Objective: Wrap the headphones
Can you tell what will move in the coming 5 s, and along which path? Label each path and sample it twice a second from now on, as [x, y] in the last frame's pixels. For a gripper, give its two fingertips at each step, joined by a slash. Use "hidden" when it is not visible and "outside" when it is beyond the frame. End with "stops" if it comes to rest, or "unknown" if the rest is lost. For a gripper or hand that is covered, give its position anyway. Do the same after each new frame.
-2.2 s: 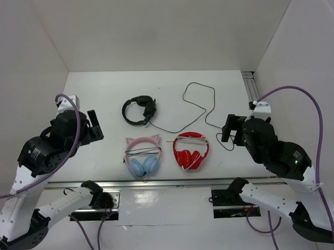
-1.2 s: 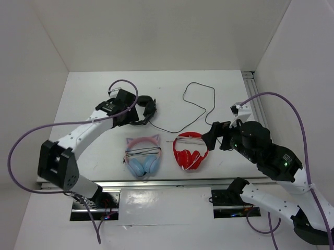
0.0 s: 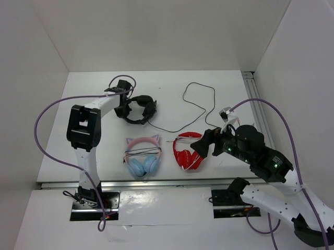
black headset with cable: [140, 109] [129, 84] [120, 62] [120, 64] [120, 66] [109, 62] [98, 57] [97, 64] [100, 68] [99, 58] [92, 45]
robot's left gripper: [124, 117]/[124, 117] [109, 69]/[110, 68] [95, 69]/[95, 69] [105, 73]/[106, 73] [100, 79]/[100, 78] [94, 82]/[94, 82] [81, 76]/[82, 76] [77, 77]/[77, 76] [84, 87]/[84, 87] [81, 76]/[81, 75] [74, 63]/[75, 63]
robot's right gripper: [191, 144]/[205, 137] [170, 122]/[185, 113] [147, 115]/[158, 98] [130, 114]/[139, 101] [124, 113]/[124, 113] [111, 117]/[111, 117] [127, 110]/[127, 110] [108, 123]/[108, 123] [129, 96]/[129, 96] [140, 105]/[141, 104] [137, 108]/[144, 101]

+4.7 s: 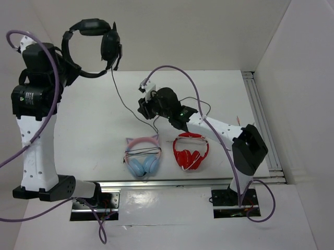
black headset with cable: [94, 47] [91, 44] [92, 45] [102, 60] [97, 55] [100, 71] [118, 85] [142, 100] [154, 101] [144, 82] [129, 57]
robot's left gripper: [77, 66]/[77, 66] [73, 63]/[74, 62] [74, 64]/[75, 64] [86, 79]/[87, 79] [81, 75]/[82, 74] [83, 90]/[84, 89] [94, 88]/[94, 87] [121, 101]/[122, 101] [136, 95]/[137, 95] [126, 88]/[127, 88] [110, 69]/[110, 69]
robot's right gripper: [138, 110]/[142, 106] [137, 112]/[145, 104] [139, 117]/[139, 117] [135, 104]/[135, 104] [120, 120]/[120, 120] [119, 96]/[119, 96] [134, 96]/[134, 96] [160, 63]/[160, 63] [167, 64]/[167, 64] [150, 69]/[150, 67] [138, 103]/[140, 101]

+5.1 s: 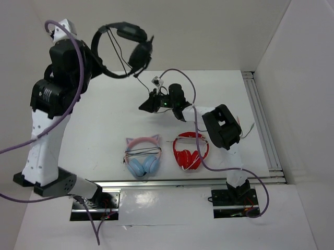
black headset with cable: [125, 49] [113, 46] [116, 80] [154, 109] [155, 98] [148, 89] [130, 76] [112, 64] [132, 85] [162, 103] [163, 103]
robot's left gripper: [100, 59]/[100, 59] [92, 59]/[92, 59] [97, 89]/[97, 89] [136, 106]/[136, 106] [132, 94]/[133, 94] [122, 79]/[123, 79] [86, 56]/[86, 55] [91, 75]/[91, 74] [112, 92]/[113, 91] [149, 103]/[150, 103] [141, 96]/[141, 96]
robot's right gripper: [139, 108]/[140, 106] [136, 118]/[136, 118] [136, 97]/[136, 97] [166, 67]/[166, 67] [169, 70]/[170, 68] [139, 100]/[142, 97] [146, 115]/[146, 115] [137, 110]/[137, 110] [145, 77]/[145, 77] [173, 60]/[173, 60] [174, 67]/[175, 67]

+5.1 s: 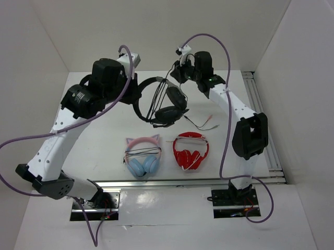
black headset with cable: [161, 102] [149, 80] [120, 66] [95, 57] [93, 63] [91, 58] [104, 71] [140, 92] [155, 112] [151, 107] [150, 105]
robot's left gripper: [140, 94]/[141, 94] [119, 73]/[119, 73] [91, 61]/[91, 60] [77, 73]/[78, 73] [81, 83]/[82, 82] [80, 74]/[80, 73] [81, 84]/[82, 83] [125, 92]/[125, 92] [136, 104]/[137, 104] [124, 100]/[124, 101] [129, 99]/[129, 100]
robot's right gripper: [170, 74]/[170, 74] [142, 112]/[144, 110] [152, 120]/[152, 120] [137, 124]/[137, 124] [138, 126]/[138, 126] [131, 128]/[131, 128] [127, 111]/[127, 111] [141, 75]/[141, 75] [171, 62]/[171, 62] [176, 63]/[176, 63] [164, 75]/[164, 75]

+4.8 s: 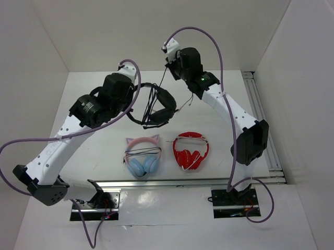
black headset with cable: [152, 105] [148, 104] [141, 93] [138, 88] [134, 84] [124, 69] [133, 86] [141, 103] [149, 111] [155, 114] [153, 116]
robot's left gripper: [129, 100]/[129, 101] [123, 98]/[124, 98] [116, 91]/[117, 91] [113, 89]/[114, 89] [111, 89]/[111, 88] [98, 77]/[99, 76] [102, 94]/[103, 94] [117, 103]/[118, 102] [138, 113]/[138, 113] [136, 109]/[136, 109] [135, 109]/[136, 109]
robot's right gripper: [173, 66]/[173, 66] [151, 92]/[152, 91] [138, 104]/[140, 102] [139, 111]/[141, 109] [141, 112]/[142, 112] [136, 125]/[136, 125] [127, 128]/[128, 128] [150, 96]/[151, 95] [164, 96]/[165, 95] [169, 92]/[172, 88] [171, 93]/[181, 84]

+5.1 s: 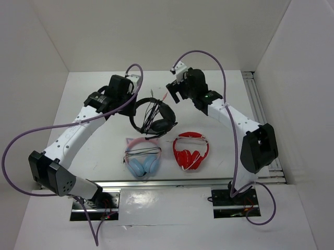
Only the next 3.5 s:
black headset with cable: [153, 117] [145, 116] [138, 111] [162, 105] [179, 110] [184, 114] stops
robot's left gripper: [134, 111]/[135, 112] [125, 113]/[125, 113] [118, 111]/[119, 111] [137, 105]/[138, 105] [166, 113]/[166, 113] [164, 113]/[178, 112] [152, 110]/[167, 107] [114, 106]/[132, 101]
robot's right gripper: [173, 93]/[187, 83] [189, 92]/[205, 87] [180, 94]/[198, 89] [191, 94]/[211, 92] [196, 97]/[216, 95] [195, 102]/[214, 99] [193, 104]/[212, 100] [200, 104]/[222, 102]

